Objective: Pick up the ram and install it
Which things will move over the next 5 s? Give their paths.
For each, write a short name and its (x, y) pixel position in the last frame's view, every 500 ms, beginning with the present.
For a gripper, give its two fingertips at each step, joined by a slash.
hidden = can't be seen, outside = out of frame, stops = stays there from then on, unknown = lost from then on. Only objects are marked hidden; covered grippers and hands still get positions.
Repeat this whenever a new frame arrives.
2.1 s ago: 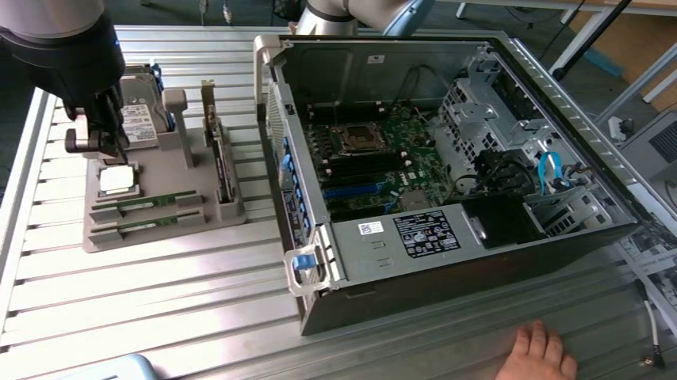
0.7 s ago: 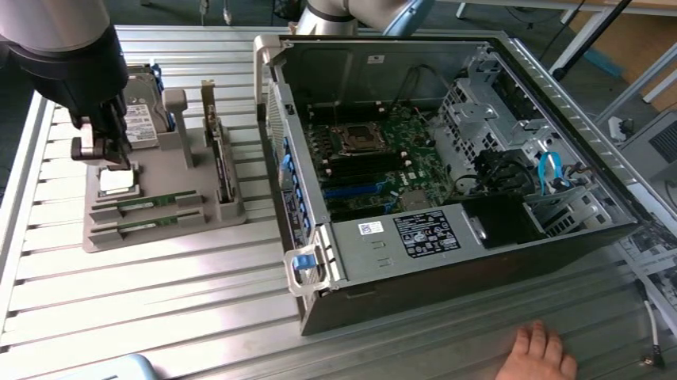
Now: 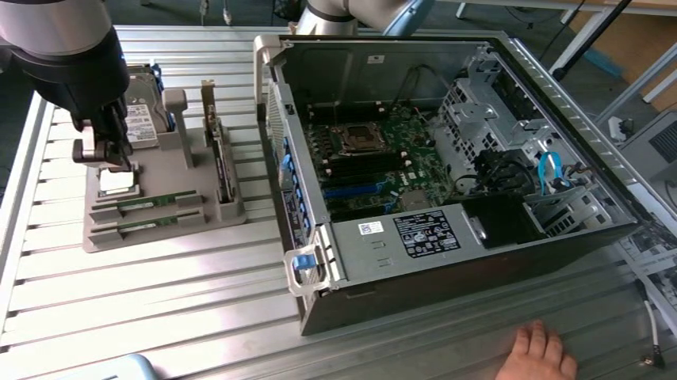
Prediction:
black robot gripper: (115, 169)/(120, 156) (115, 170)/(120, 157) (115, 172)/(119, 159) (113, 177)/(117, 165) (112, 180)/(116, 168) (112, 182)/(116, 169) (111, 184)/(116, 171) (112, 187)/(117, 175) (114, 191)/(119, 179) (116, 195)/(121, 182) (118, 198)/(122, 186)

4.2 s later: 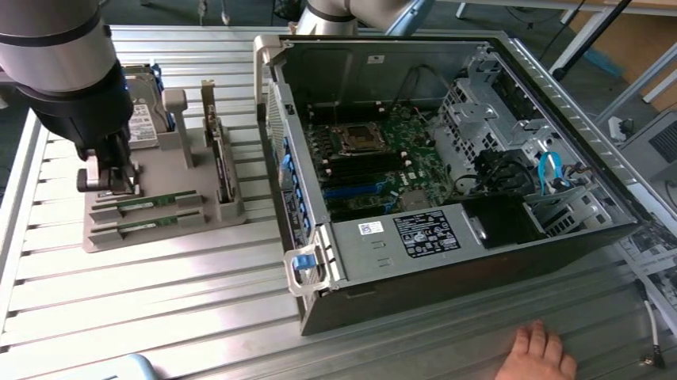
black robot gripper: (115, 193)/(120, 180) (117, 196)/(121, 184) (119, 200)/(123, 187) (121, 203)/(125, 190) (123, 206)/(126, 194) (125, 209)/(129, 197) (126, 212)/(130, 199) stops

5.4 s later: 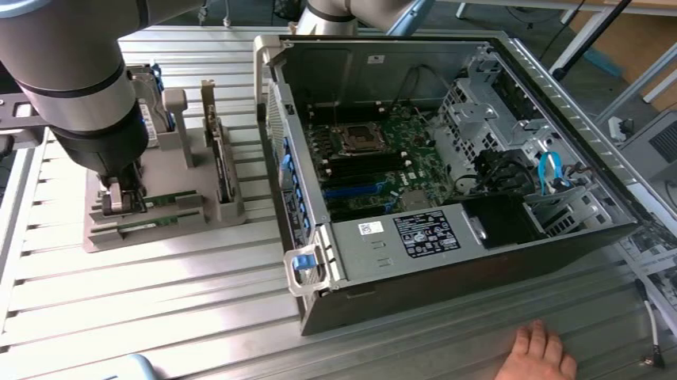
black robot gripper: (132, 212)/(135, 199) (139, 211)/(141, 198) (143, 210)/(146, 198) (145, 212)/(147, 199) (146, 213)/(148, 200) (146, 215)/(148, 202) (146, 217)/(148, 204) stops

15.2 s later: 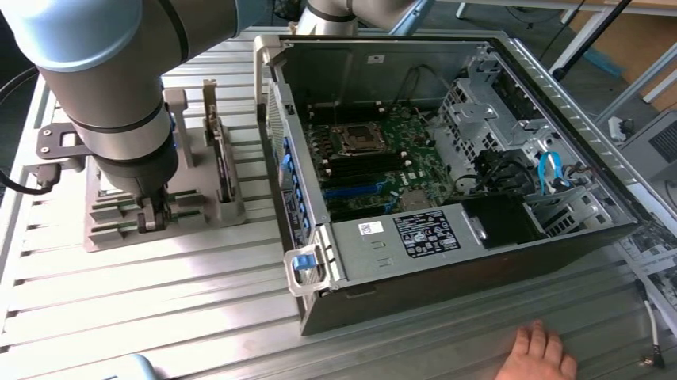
green RAM stick: (147, 224) (147, 224) (147, 223) (147, 222) (146, 221) (145, 219) (144, 216) (143, 213) (142, 211) (140, 208) (138, 204)
black robot gripper: (156, 226)/(156, 221) (156, 226)/(156, 221) (156, 225)/(156, 220) (155, 224)/(155, 219) (155, 223)/(155, 218) (154, 221)/(154, 215) (153, 218)/(153, 213) (152, 215)/(152, 210) (151, 213)/(151, 207) (149, 210)/(149, 204) (146, 207)/(146, 201)

